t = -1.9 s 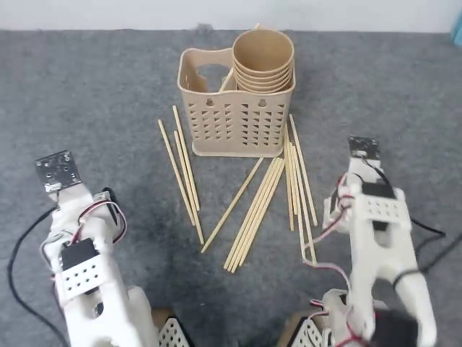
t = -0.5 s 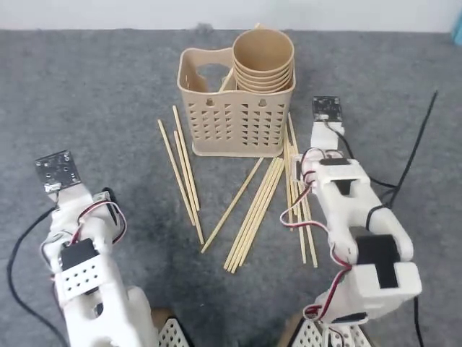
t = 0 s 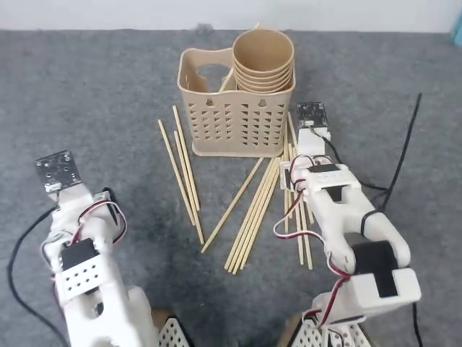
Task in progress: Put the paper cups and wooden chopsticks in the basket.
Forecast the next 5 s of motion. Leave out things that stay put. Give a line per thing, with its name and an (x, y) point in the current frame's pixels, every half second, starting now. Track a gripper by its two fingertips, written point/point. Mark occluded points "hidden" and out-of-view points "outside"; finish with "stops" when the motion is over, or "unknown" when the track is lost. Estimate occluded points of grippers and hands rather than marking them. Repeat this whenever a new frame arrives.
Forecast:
wooden chopstick: (302, 209) (313, 215) (330, 225) (341, 214) (330, 163) (279, 119) (228, 75) hidden (200, 83) (202, 82) (204, 82)
wooden chopstick: (301, 168) (312, 174) (323, 180) stops
left gripper: (94, 201)/(108, 192) (94, 201)/(108, 192) (95, 199)/(109, 190) (96, 197)/(111, 188) (96, 197)/(111, 188) (96, 197)/(111, 188) (96, 197)/(111, 188) (96, 197)/(111, 188) (96, 197)/(111, 188) (104, 202)/(120, 195) (110, 197)/(128, 191)
right gripper: (296, 185)/(306, 184) (310, 187)/(318, 187) (332, 190)/(338, 191) (346, 174)/(352, 176) (335, 117)/(345, 119) (282, 64)/(296, 65) (229, 11)/(248, 11) (215, 8)/(236, 2) (249, 40)/(271, 39) (294, 131)/(315, 134) (314, 199)/(334, 203)

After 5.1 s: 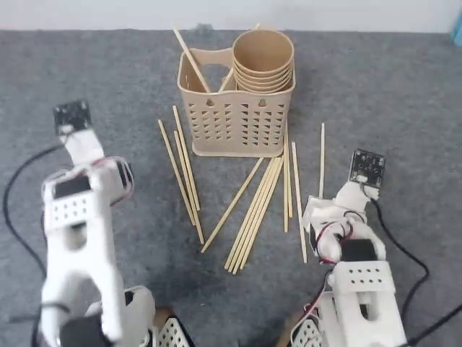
wooden chopstick: (177, 172) (177, 172) (177, 172) (170, 177) (156, 169) (140, 148) (87, 121) (56, 127) (91, 66) (136, 4) (173, 30)
left gripper: (110, 192)/(128, 187) (146, 159)/(162, 153) (154, 144)/(170, 139) (151, 143)/(159, 141) (138, 130)/(142, 128) (118, 102)/(123, 100) (60, 76)/(66, 73) (25, 79)/(33, 75) (60, 23)/(70, 21) (101, 0)/(110, 0) (141, 0)/(150, 0)
right gripper: (310, 201)/(331, 205) (312, 189)/(331, 192) (312, 189)/(331, 192) (315, 189)/(334, 192) stops

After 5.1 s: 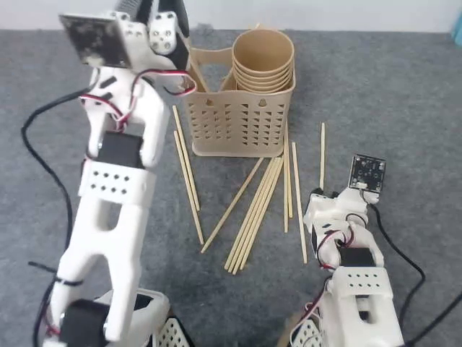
wooden chopstick: (180, 35) (201, 74) (209, 76) (209, 74) stops
wooden chopstick: (189, 187) (189, 187) (189, 187) (189, 187) (189, 187) (189, 187) (189, 187) (185, 188) (178, 190) (179, 190) (172, 193)
wooden chopstick: (186, 158) (186, 158) (186, 158) (186, 158) (186, 158) (186, 158) (186, 158) (182, 159) (177, 160) stops
left gripper: (149, 0)/(158, 0) (163, 0)/(198, 0) (113, 6)/(152, 3) (121, 88)/(154, 80) (135, 143)/(162, 133) (156, 158)/(177, 149) (170, 167)/(187, 160) (169, 169)/(184, 164) (165, 171)/(178, 166) (166, 174)/(179, 169) (160, 178)/(170, 174)

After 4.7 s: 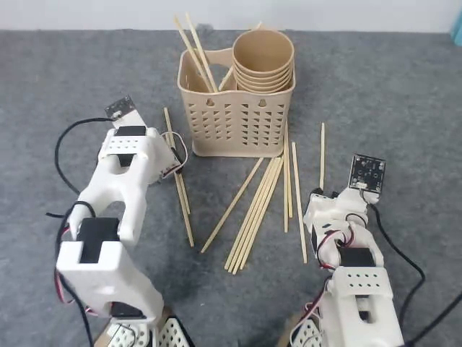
wooden chopstick: (179, 190) (167, 194) (160, 197) (151, 166) (128, 110) (107, 82) (130, 41) (184, 18) (203, 69) (205, 73) (205, 73)
left gripper: (166, 175)/(180, 170) (156, 180)/(164, 177) (149, 184)/(154, 181) (142, 153)/(147, 150) (119, 98)/(125, 94) (100, 78)/(107, 75) (105, 26)/(114, 24) (157, 0)/(166, 0) (148, 0)/(187, 0) (53, 25)/(81, 12) (78, 94)/(101, 83)

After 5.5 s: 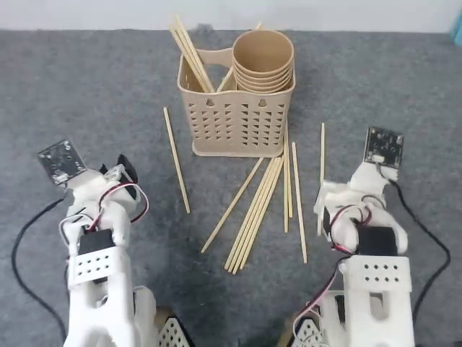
wooden chopstick: (321, 179) (321, 179) (321, 179) (321, 179) (324, 177) (332, 172) (335, 169) (314, 170) (281, 128) (245, 75) (225, 60)
right gripper: (327, 187)/(346, 190) (325, 165)/(343, 168) (318, 153)/(334, 155) (317, 142)/(328, 144) (327, 135)/(333, 136) (344, 121)/(350, 123) (352, 109)/(358, 111) (328, 106)/(335, 108) (293, 70)/(300, 71) (255, 26)/(263, 27) (238, 12)/(253, 13)

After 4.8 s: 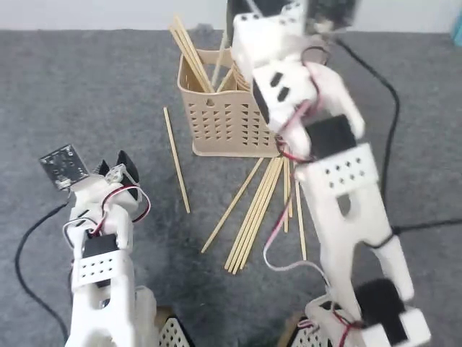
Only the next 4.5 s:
wooden chopstick: (223, 43) (227, 86) (228, 95) stops
right gripper: (232, 0)/(240, 0) (246, 30)/(272, 31) (274, 67)/(304, 65) (283, 101)/(310, 100) (286, 135)/(309, 134) (290, 168)/(308, 168) (293, 169)/(308, 169) (297, 163)/(310, 163) (296, 162)/(307, 162) (296, 161)/(304, 161)

